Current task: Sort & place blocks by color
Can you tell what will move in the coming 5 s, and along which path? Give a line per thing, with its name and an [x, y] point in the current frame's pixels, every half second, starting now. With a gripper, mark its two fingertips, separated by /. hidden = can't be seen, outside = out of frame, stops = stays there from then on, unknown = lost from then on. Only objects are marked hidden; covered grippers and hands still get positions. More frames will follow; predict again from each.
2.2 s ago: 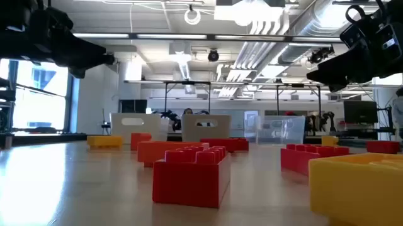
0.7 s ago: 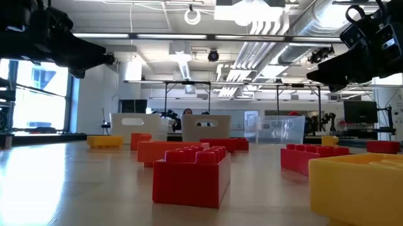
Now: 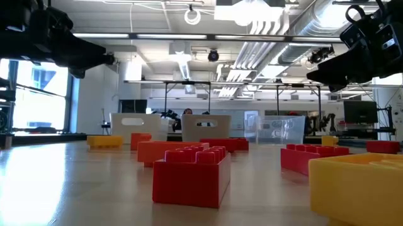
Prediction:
robot's right gripper: [317, 68]/[307, 76] [317, 68]/[307, 76] [317, 68]/[307, 76] [317, 68]/[307, 76] [317, 68]/[307, 76] [317, 68]/[307, 76] [317, 68]/[307, 76] [317, 68]/[308, 77] [315, 63]/[308, 77] [310, 40]/[303, 55] [304, 18]/[300, 32]

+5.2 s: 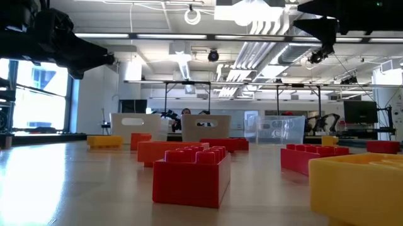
red toy brick: [217, 145] [217, 145] [217, 145] [217, 145] [217, 145] [217, 145] [218, 143] [220, 124] [233, 83] [250, 71] [260, 95]
robot's left gripper: [111, 60]/[108, 53] [111, 61]/[108, 54] [111, 66]/[108, 59] stops
robot's right gripper: [294, 10]/[291, 23] [257, 22]/[257, 32] [225, 41]/[226, 52] [211, 94]/[212, 99] [213, 126]/[214, 128] [218, 144]/[218, 144] [220, 150]/[221, 150] [219, 128]/[221, 129] [233, 86]/[236, 85] [253, 69]/[258, 66] [259, 101]/[264, 100]

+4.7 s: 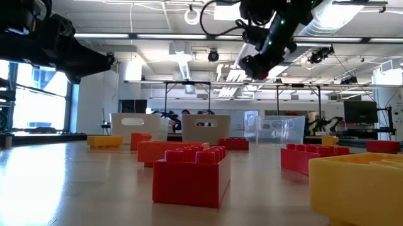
red toy brick: [255, 73] [263, 110] [267, 124] [270, 131] [272, 140] stops
robot's left gripper: [111, 67]/[109, 61] [111, 67]/[109, 61] [111, 67]/[109, 61] [110, 61]/[108, 54] [112, 61]/[113, 54] [119, 75]/[123, 69] [116, 95]/[121, 91] [109, 117]/[116, 112] [101, 133]/[110, 132] [94, 145]/[103, 146] [98, 145]/[100, 146]
robot's right gripper: [255, 80]/[260, 77] [262, 115]/[267, 114] [266, 132]/[271, 131] [261, 127]/[271, 124] [246, 107]/[256, 105] [234, 85]/[244, 83] stops

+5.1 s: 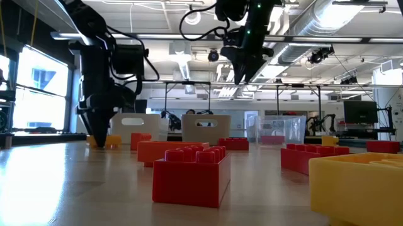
yellow toy brick: [104, 141] [120, 114] [135, 86] [140, 93] [141, 107] hidden hidden hidden hidden hidden hidden
robot's left gripper: [98, 145]/[100, 145] [110, 123]/[113, 122] [135, 93]/[138, 90] [140, 98]/[144, 97] [139, 113]/[145, 112] [139, 115]/[146, 114] [143, 101]/[149, 95] [126, 97]/[132, 91] [122, 99]/[129, 94] stops
robot's right gripper: [237, 84]/[246, 82] [244, 85]/[250, 84] [237, 79]/[241, 81] [226, 71]/[230, 75] [214, 57]/[220, 65] [202, 31]/[207, 44] [194, 7]/[198, 25] [170, 23]/[179, 44] [171, 55]/[179, 76] [166, 118]/[178, 127] [171, 163]/[183, 162]

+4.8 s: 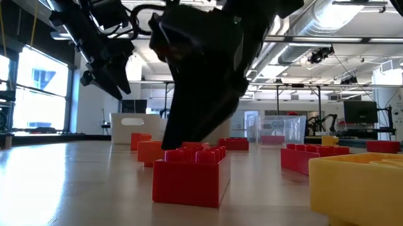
orange toy brick: [173, 154] [176, 148] [176, 119] [188, 88] [204, 89] [209, 104] [209, 114] hidden hidden hidden hidden
robot's left gripper: [122, 99]/[129, 94] [122, 99]/[129, 94] [122, 99]/[129, 94] [122, 99]/[129, 94] [123, 98]/[129, 92] [122, 95]/[127, 88] [116, 91]/[118, 82] [103, 86]/[102, 73] [79, 89]/[75, 77] [48, 89]/[37, 75] [51, 88]/[39, 74]
robot's right gripper: [168, 149]/[181, 152] [176, 163]/[182, 163] [175, 119]/[180, 121] [188, 88]/[192, 89] [204, 92]/[208, 91] [207, 107]/[212, 108] [205, 115]/[212, 116] [205, 115]/[214, 116] [210, 93]/[218, 95] [224, 69]/[231, 73] [249, 58]/[250, 65]

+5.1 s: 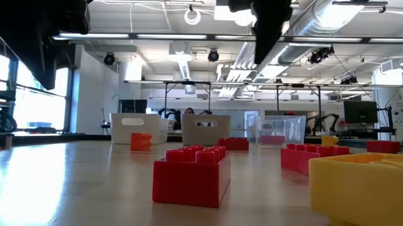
yellow toy brick: [329, 143] [329, 143] [329, 143] [329, 143] [329, 143] [329, 143] [328, 143] [325, 142] [297, 125] [255, 98] [212, 65]
robot's left gripper: [51, 88]/[40, 74] [55, 87]/[44, 73] [65, 79]/[55, 63] [72, 79]/[63, 65] [74, 79]/[65, 65] [74, 79]/[65, 66] [75, 79]/[66, 66] [75, 79]/[66, 66] [77, 79]/[65, 66] [92, 78]/[82, 71] [129, 57]/[124, 48]
robot's right gripper: [260, 55]/[259, 63] [317, 49]/[308, 54] [328, 50]/[319, 48] [344, 86]/[331, 79] [351, 115]/[331, 110] [345, 132]/[323, 127] [347, 147]/[326, 140] [342, 150]/[336, 148] [308, 134]/[305, 132] [257, 106]/[255, 106] [208, 73]/[209, 75]

